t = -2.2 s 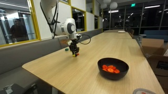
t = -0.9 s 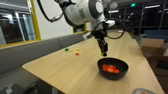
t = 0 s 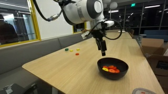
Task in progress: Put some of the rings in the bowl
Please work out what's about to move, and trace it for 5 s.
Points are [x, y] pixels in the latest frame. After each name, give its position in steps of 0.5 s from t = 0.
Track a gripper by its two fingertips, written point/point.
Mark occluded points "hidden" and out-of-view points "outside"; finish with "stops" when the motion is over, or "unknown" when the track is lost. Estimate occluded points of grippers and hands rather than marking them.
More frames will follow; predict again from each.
gripper: [104, 56]/[100, 50] [95, 49]/[90, 46] [90, 49]/[84, 47] [88, 50]/[81, 49] [82, 52]/[76, 51] [81, 53]/[75, 51] [81, 54]/[75, 53] [80, 55]/[74, 54] [80, 55]/[74, 53] [81, 55]/[75, 53] [80, 55]/[76, 54]

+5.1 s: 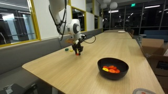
orange ring: [78, 54] [79, 54] [86, 53] [94, 53] [99, 57] [104, 64] [108, 69] [110, 69] stops
gripper: [80, 55]/[76, 54] [81, 54]/[78, 54] [88, 53]/[85, 53] [96, 55]/[93, 54] [102, 54]/[100, 53] [108, 59]/[106, 57] [108, 64]/[106, 59] [103, 59]/[98, 54] [93, 46]/[84, 44] [85, 35]/[72, 36] [78, 31]/[64, 33]

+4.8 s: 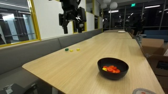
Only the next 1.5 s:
gripper: [81, 32]/[67, 34] [76, 30]/[61, 31] [74, 30]/[59, 31] [71, 32]/[56, 32]

